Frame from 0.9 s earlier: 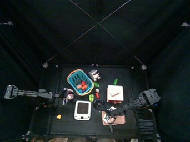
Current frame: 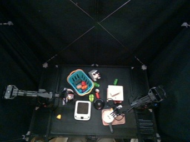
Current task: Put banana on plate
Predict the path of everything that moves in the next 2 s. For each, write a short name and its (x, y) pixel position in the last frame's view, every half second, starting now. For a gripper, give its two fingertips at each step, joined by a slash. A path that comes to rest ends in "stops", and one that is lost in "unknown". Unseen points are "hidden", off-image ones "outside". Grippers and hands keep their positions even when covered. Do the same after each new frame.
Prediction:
robot's left gripper: (76, 94)/(75, 101) (76, 94)/(75, 101) (76, 96)/(76, 103) (76, 99)/(75, 105) (76, 99)/(74, 105)
robot's right gripper: (110, 115)/(113, 112) (115, 118)/(119, 116) (116, 116)/(120, 115) (116, 117)/(121, 115) (113, 117)/(119, 115)

